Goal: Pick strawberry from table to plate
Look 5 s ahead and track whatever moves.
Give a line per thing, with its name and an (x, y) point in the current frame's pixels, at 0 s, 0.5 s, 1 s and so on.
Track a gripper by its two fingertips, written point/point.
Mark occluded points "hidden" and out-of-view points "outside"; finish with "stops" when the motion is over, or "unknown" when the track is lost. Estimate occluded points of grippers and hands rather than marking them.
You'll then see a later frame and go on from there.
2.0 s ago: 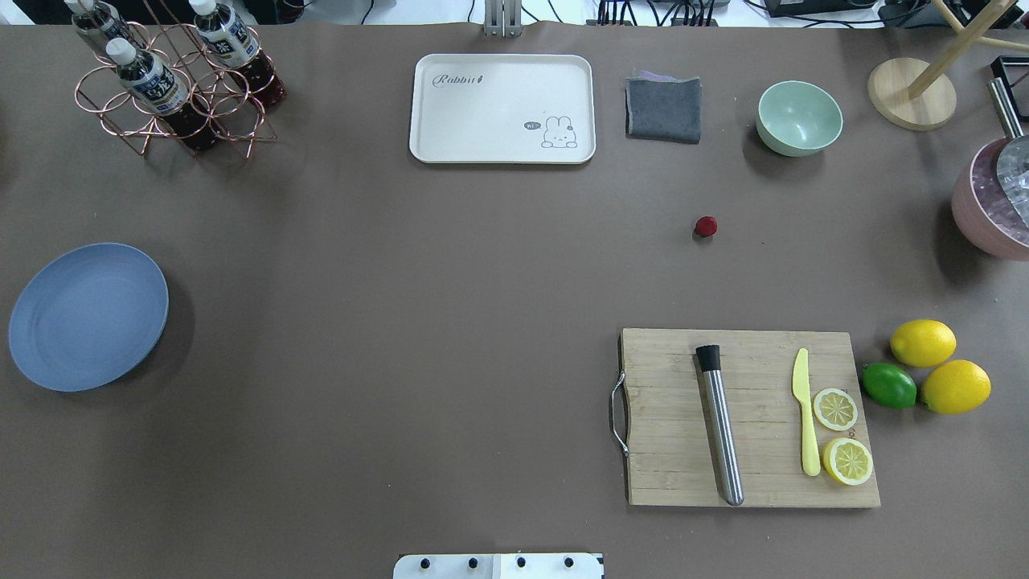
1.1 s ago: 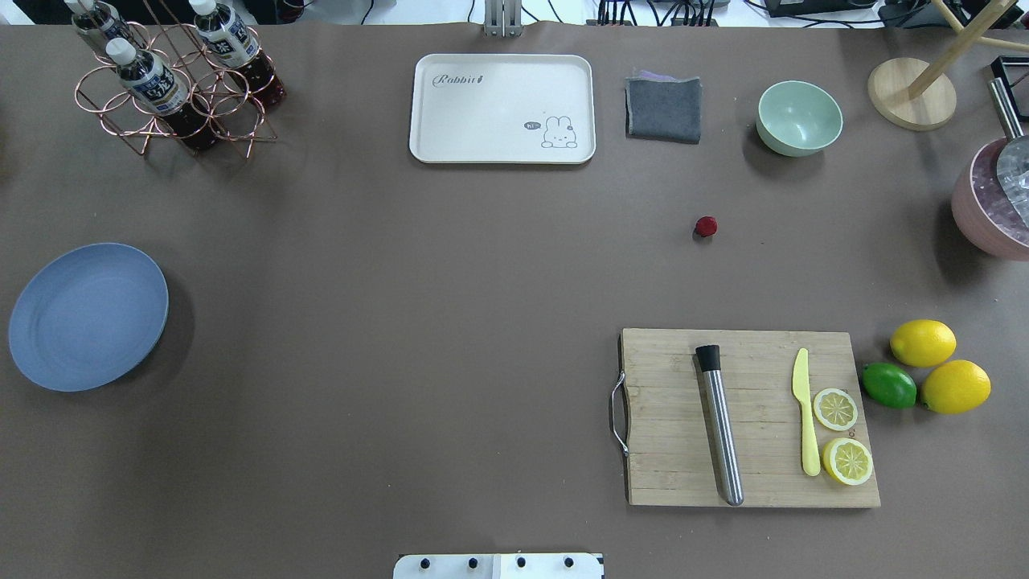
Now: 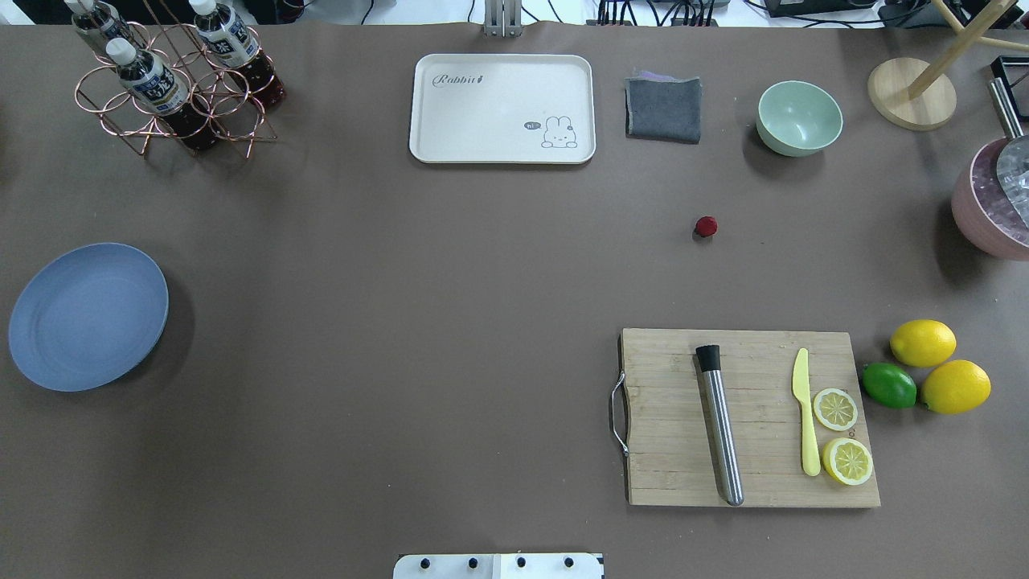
blue round plate: (88, 317) (88, 317) (88, 317) (88, 317) (88, 317) (88, 317) (88, 317) (88, 317) (88, 317) (94, 313) (119, 296)
robot's left gripper: outside outside outside outside outside outside outside/(4, 221) outside/(36, 255) (14, 258)/(56, 270) (44, 269)/(59, 273) (58, 278)/(60, 279)
robot's right gripper: outside outside outside outside outside outside (969, 178)/(1027, 181) (927, 187)/(982, 193) (901, 195)/(957, 202) (894, 197)/(949, 203) (879, 195)/(934, 202)

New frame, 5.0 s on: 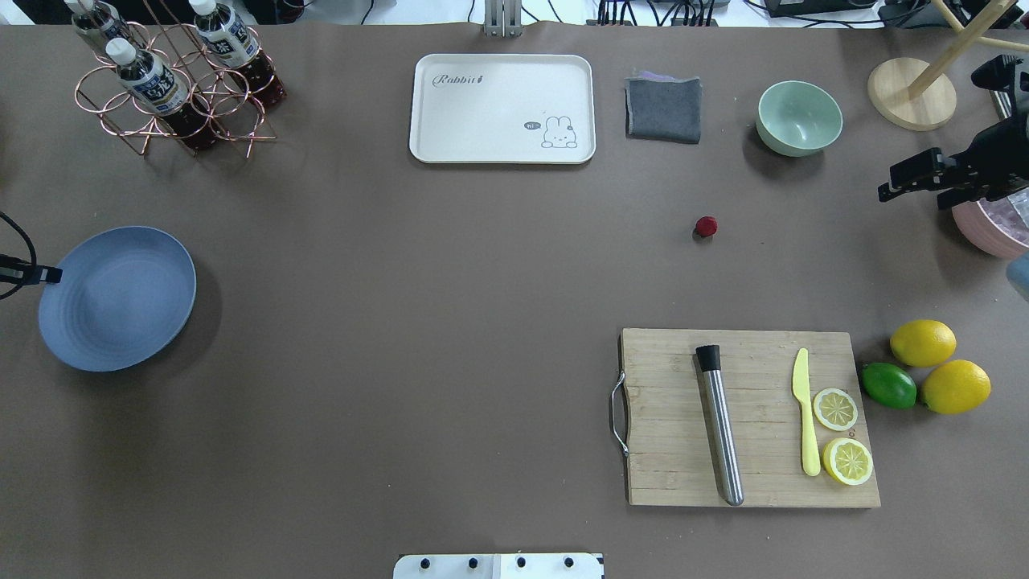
blue round plate: (117, 298) (140, 276) (217, 227) (340, 241) (421, 269) (474, 308) (509, 335) stops
robot's left gripper: (57, 277)/(59, 277) (70, 278)/(71, 279) (152, 229)/(153, 228) (256, 229)/(257, 228) (378, 285)/(380, 285) (422, 328)/(425, 328) (430, 338)/(433, 337) (387, 300)/(438, 292) (344, 237)/(403, 234) (327, 216)/(387, 212) (322, 214)/(381, 211)
robot's right gripper: (881, 196)/(936, 203) (862, 192)/(917, 200) (810, 186)/(865, 194) (752, 184)/(808, 195) (724, 192)/(780, 202) (712, 202)/(768, 212) (705, 216)/(761, 224) (702, 221)/(758, 229) (687, 227)/(742, 233) (679, 222)/(733, 227) (683, 227)/(730, 231)

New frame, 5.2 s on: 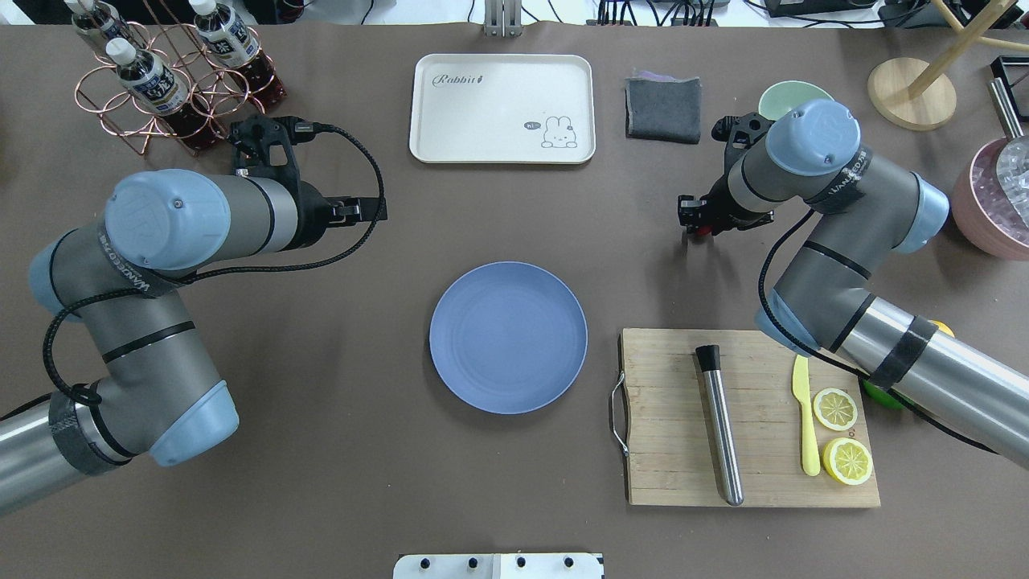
small red strawberry: (701, 228) (693, 199) (641, 203) (598, 228) hidden hidden hidden (497, 317) stops
robot's left gripper: (319, 214)/(379, 211) (303, 200)/(363, 195) (202, 166)/(265, 169) (56, 177)/(118, 188) outside/(23, 214) outside/(13, 215) outside/(16, 212) outside/(15, 213) outside outside outside
robot's right gripper: (686, 226)/(716, 229) (684, 200)/(704, 202) (627, 201)/(648, 203) (547, 264)/(569, 262) (508, 319)/(530, 316) (490, 318)/(511, 316) (485, 320)/(519, 317) (507, 286)/(569, 285) (662, 200)/(733, 194) (961, 174)/outside outside

